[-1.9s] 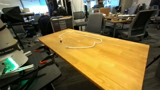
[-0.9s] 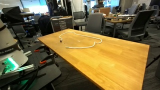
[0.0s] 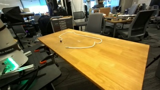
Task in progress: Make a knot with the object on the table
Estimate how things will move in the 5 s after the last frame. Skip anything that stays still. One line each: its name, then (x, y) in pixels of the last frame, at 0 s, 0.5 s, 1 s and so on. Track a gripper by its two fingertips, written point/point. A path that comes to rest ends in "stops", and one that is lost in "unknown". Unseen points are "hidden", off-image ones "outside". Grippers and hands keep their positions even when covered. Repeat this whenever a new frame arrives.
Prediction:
gripper: (55, 16)/(52, 16) (55, 18)/(52, 18) (54, 23)/(50, 22) (56, 23)/(50, 22) (58, 21)/(51, 22) (58, 26)/(51, 27) (60, 34)/(53, 34) (63, 36)/(56, 36) (66, 37)/(59, 39) (65, 38)/(59, 39) (64, 31)/(57, 33)

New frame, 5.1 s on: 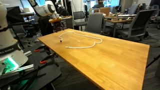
white rope: (81, 40) (81, 40) (81, 40) (81, 40) (84, 40) (85, 41) (86, 46) stops
gripper: (64, 30)/(57, 32) (63, 35)/(57, 36) (64, 37)/(61, 38) (64, 38)/(64, 38) (76, 34)/(76, 34) (87, 32)/(86, 32) (78, 38)/(73, 39) (67, 44)/(61, 44) (69, 36)/(65, 36) (68, 34)/(65, 32) (67, 39)/(66, 36)

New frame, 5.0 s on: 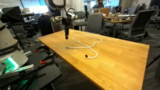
gripper: (67, 39)/(66, 36) (69, 38)/(69, 36) (66, 46)/(66, 43) (64, 50)/(65, 48) (64, 48)/(65, 48) (66, 45)/(66, 45) (62, 31)/(62, 31) (62, 32)/(61, 31) (64, 29)/(64, 29) (65, 33)/(66, 32) (60, 42)/(65, 39)

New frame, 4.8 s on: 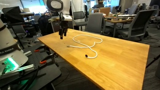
white rope: (86, 45) (86, 45) (86, 45) (86, 45) (86, 45) (84, 44) (78, 41) (77, 42) stops
gripper: (62, 39)/(65, 36) (61, 45)/(66, 42) (65, 48)/(70, 45) (68, 48)/(71, 46) (69, 46)/(69, 46) (67, 33)/(67, 32) (57, 21)/(57, 20) (56, 21)/(55, 21) (61, 28)/(60, 28) (62, 24)/(59, 25) (63, 20)/(58, 21)

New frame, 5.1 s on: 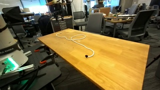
gripper: (63, 21)/(58, 22) (60, 23)/(55, 23) (59, 20)/(53, 21) (57, 22)/(52, 24) (57, 24)/(51, 26) (56, 31)/(52, 32) (59, 33)/(56, 33) (59, 32)/(55, 32) (58, 34)/(57, 34) (58, 34)/(58, 34) (68, 33)/(68, 33)

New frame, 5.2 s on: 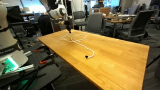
gripper: (71, 33)/(71, 33) (73, 37)/(73, 37) (72, 38)/(72, 37) (72, 39)/(71, 38) (73, 39)/(73, 39) (77, 38)/(77, 38) (79, 37)/(79, 37) (81, 36)/(81, 36) (81, 38)/(81, 37) (83, 37)/(82, 35) (82, 36)/(80, 33)

